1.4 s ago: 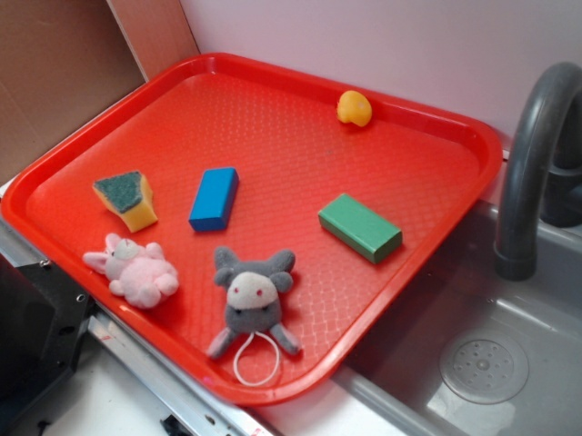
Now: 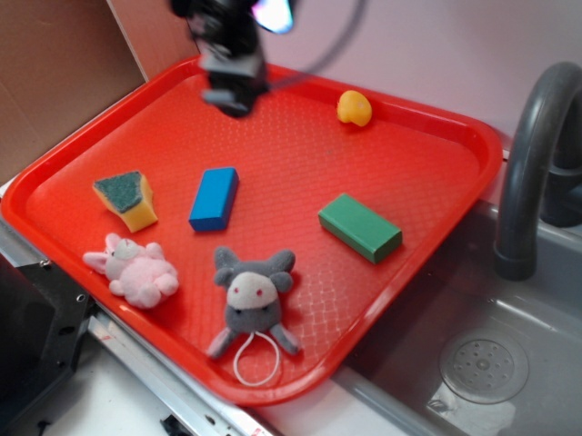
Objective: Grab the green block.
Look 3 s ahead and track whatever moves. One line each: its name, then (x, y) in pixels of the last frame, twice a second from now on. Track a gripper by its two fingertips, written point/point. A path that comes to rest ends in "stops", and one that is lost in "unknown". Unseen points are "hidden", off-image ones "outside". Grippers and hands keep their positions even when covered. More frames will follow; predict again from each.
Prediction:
green block: (360, 228) (360, 228) (360, 228) (361, 226) (338, 207) (237, 90) (176, 20)
robot's right gripper: (284, 27)/(259, 89) (366, 131)/(321, 183) (372, 180)/(322, 223) (374, 206)/(336, 243) (341, 174)/(317, 215) (234, 58)/(238, 97) (125, 4)/(160, 24)

